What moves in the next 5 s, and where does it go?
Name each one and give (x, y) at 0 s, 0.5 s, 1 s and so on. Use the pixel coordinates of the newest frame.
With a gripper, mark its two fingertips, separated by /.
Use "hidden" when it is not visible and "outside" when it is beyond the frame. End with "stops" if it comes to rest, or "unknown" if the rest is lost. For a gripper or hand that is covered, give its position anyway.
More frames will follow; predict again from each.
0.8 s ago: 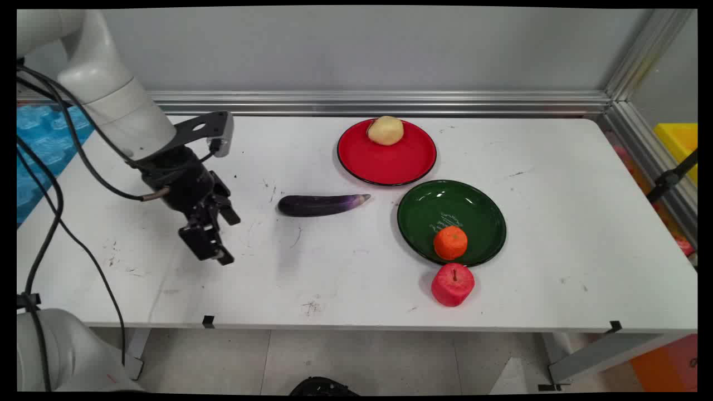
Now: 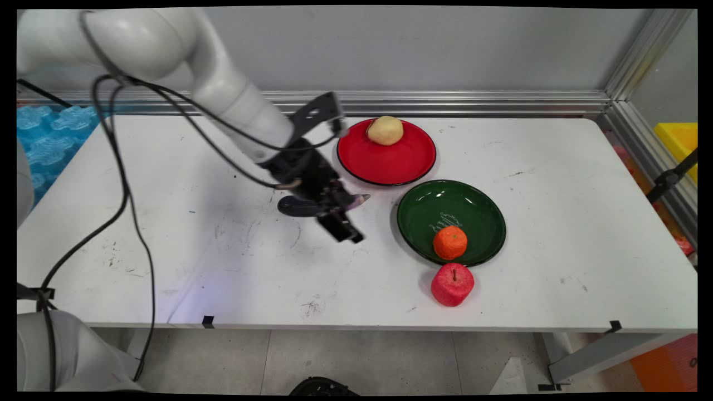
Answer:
orange: (450, 243) (450, 243) (450, 243) (451, 242) (451, 242) (452, 240) (454, 233) (442, 218) (406, 214) (361, 215) (337, 219)
robot gripper: (359, 239)/(354, 202) (412, 237)/(404, 200) (444, 241)/(436, 203) (454, 247)/(448, 212) (457, 254)/(453, 223) (458, 251)/(454, 224) (460, 242)/(454, 218) (446, 227)/(440, 203) (409, 222)/(405, 198) (365, 224)/(363, 199) (340, 228)/(339, 203)

